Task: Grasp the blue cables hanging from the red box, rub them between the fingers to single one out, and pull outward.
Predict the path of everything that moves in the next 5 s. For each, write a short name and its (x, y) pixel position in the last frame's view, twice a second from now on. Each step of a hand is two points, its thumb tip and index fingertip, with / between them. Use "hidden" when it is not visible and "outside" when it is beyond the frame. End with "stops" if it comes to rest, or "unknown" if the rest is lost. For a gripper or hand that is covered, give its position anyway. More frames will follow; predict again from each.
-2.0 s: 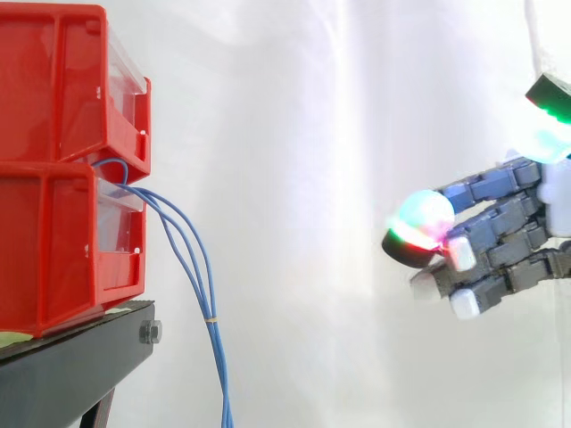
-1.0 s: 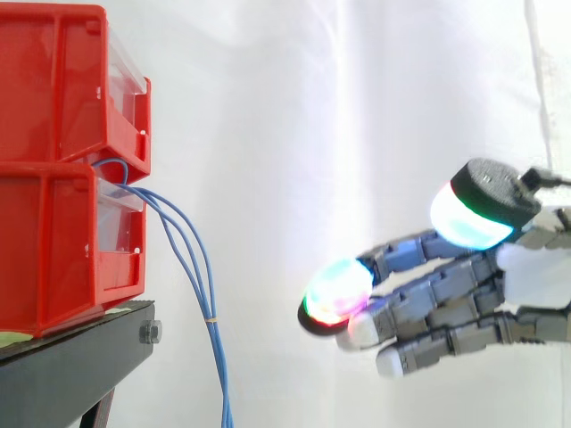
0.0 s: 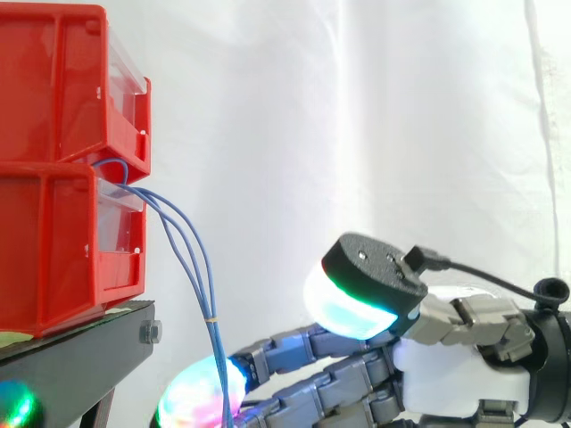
blue cable: (209, 268) (218, 267) (256, 246) (256, 251) (247, 262) (241, 270) (240, 270) (236, 271) (225, 271) (211, 270) (203, 270)
blue cable: (202, 287) (218, 284) (261, 258) (258, 264) (243, 277) (233, 285) (230, 285) (227, 286) (217, 287) (203, 289) (193, 291)
blue cable: (197, 291) (213, 289) (255, 258) (253, 263) (240, 277) (231, 286) (229, 286) (225, 287) (214, 289) (199, 291) (190, 294)
small yellow band: (211, 320) (221, 295) (255, 253) (260, 265) (258, 290) (254, 306) (250, 306) (246, 307) (235, 315) (219, 330) (209, 341)
robot hand with glowing fingertips: (319, 300)/(185, 404) (332, 255)/(180, 375) (299, 248)/(232, 300) (290, 266)/(244, 307) (287, 290)/(245, 336) (283, 311)/(246, 355) (277, 322)/(246, 358) (272, 329)/(241, 363) (264, 333)/(238, 367) (258, 318)/(236, 353) (252, 310)/(234, 347)

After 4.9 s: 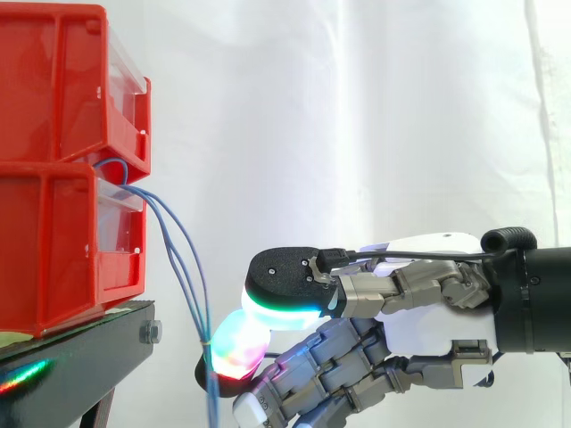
blue cable: (201, 270) (210, 270) (201, 269) (198, 269) (203, 269) (209, 269) (211, 269) (215, 269) (224, 269) (229, 269) (233, 269)
blue cable: (191, 291) (202, 291) (191, 292) (182, 293) (187, 293) (193, 293) (196, 292) (201, 292) (212, 290) (219, 289) (224, 287)
blue cable: (187, 293) (199, 294) (184, 294) (180, 295) (185, 295) (191, 295) (194, 294) (198, 293) (210, 291) (218, 290) (223, 288)
small yellow band: (206, 342) (219, 335) (198, 343) (193, 345) (202, 343) (210, 340) (214, 337) (219, 333) (231, 322) (237, 315) (241, 312)
robot hand with glowing fingertips: (253, 307)/(235, 342) (247, 325)/(230, 370) (216, 355)/(184, 408) (209, 348)/(157, 421) (212, 355)/(162, 426) (223, 345)/(179, 417) (231, 336)/(191, 406) (236, 314)/(194, 382) (242, 304)/(201, 357) (246, 299)/(205, 342) (249, 304)/(209, 338)

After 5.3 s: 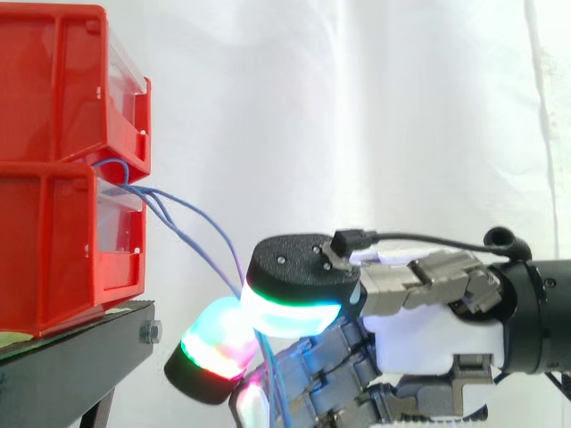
blue cable: (239, 267) (254, 254) (266, 246) (278, 238) (288, 232) (288, 231) (289, 231) (289, 229) (290, 222) (291, 216) (292, 216)
blue cable: (231, 285) (256, 268) (270, 260) (283, 252) (295, 246) (294, 244) (291, 239) (291, 237) (293, 229) (294, 223) (295, 224)
blue cable: (230, 285) (251, 265) (262, 256) (272, 248) (282, 241) (283, 240) (281, 235) (281, 232) (283, 223) (285, 217) (285, 217)
small yellow band: (249, 309) hidden hidden hidden (300, 247) hidden hidden (299, 243) hidden hidden hidden
robot hand with glowing fingertips: (253, 309)/(217, 332) (266, 278)/(235, 303) (278, 257)/(251, 294) (291, 236)/(267, 284) (299, 222)/(281, 276) (302, 236)/(281, 273) (302, 231)/(277, 270) (292, 214)/(278, 267) (299, 220)/(279, 258) (304, 221)/(279, 251) (297, 205)/(279, 251)

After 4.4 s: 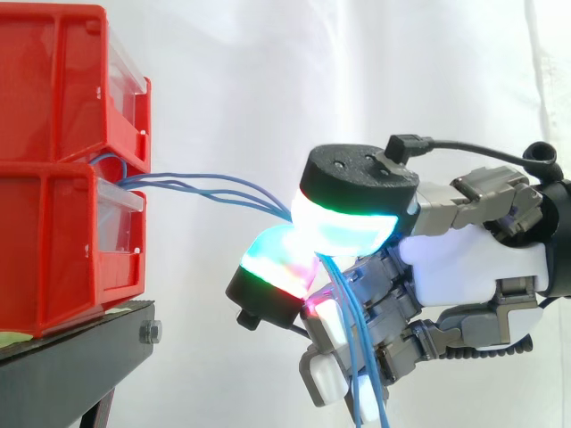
blue cable: (291, 216) (292, 216) (292, 216) (290, 209) (287, 201) (285, 193) (285, 196) (285, 199) (286, 191) stops
blue cable: (294, 223) (295, 224) (297, 225) (294, 221) (291, 214) (287, 208) (288, 211) (289, 214) (288, 202) stops
blue cable: (285, 217) (285, 217) (285, 217) (285, 213) (285, 209) (285, 205) (285, 208) (285, 210) (285, 199) stops
robot hand with glowing fingertips: (305, 225)/(279, 251) (299, 208)/(279, 251) (292, 192)/(279, 251) (299, 205)/(278, 246) (309, 225)/(277, 240) (319, 244)/(276, 235) (313, 231)/(276, 235) (308, 218)/(276, 236) (303, 193)/(276, 224) (301, 196)/(276, 224) (309, 192)/(281, 222)

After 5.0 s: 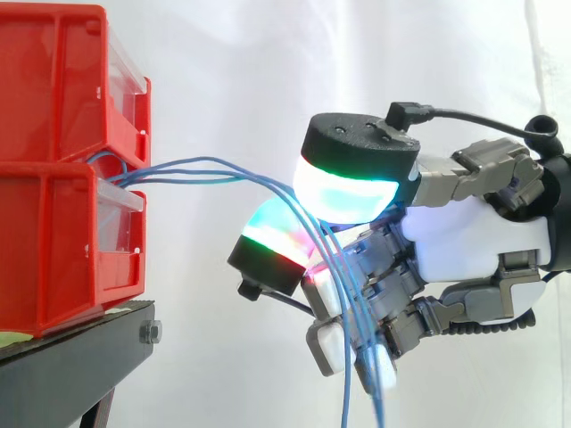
blue cable: (290, 192) (295, 191) (299, 190) (300, 188) (303, 189) (301, 187) (302, 192) (309, 192) (315, 192) (323, 197) (332, 206)
blue cable: (290, 202) (292, 202) (294, 202) (296, 202) (300, 201) (295, 200) (288, 202) (295, 202) (301, 201) (273, 229) (220, 276)
blue cable: (282, 196) (267, 217) (253, 238) (242, 254) (245, 257) (241, 254) (235, 260) (239, 259) (244, 258) (216, 274) (168, 300)
robot hand with glowing fingertips: (309, 192)/(281, 222) (312, 191)/(285, 221) (316, 191)/(288, 219) (313, 182)/(291, 218) (306, 173)/(294, 217) (312, 180)/(293, 218) (323, 207)/(293, 222) (317, 192)/(297, 220) (311, 177)/(302, 217) (329, 181)/(327, 223) (363, 197)/(365, 234)

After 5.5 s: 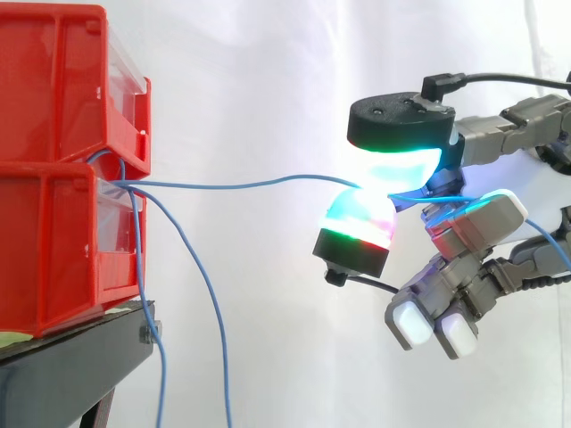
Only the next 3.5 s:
blue cable: (321, 177) (319, 168) (319, 168) (319, 156) (319, 145) (321, 147) stops
robot hand with glowing fingertips: (360, 167)/(361, 208) (357, 158)/(355, 199) (357, 158)/(355, 199) (371, 141)/(369, 185) (384, 125)/(383, 170) (390, 127)/(388, 173) stops

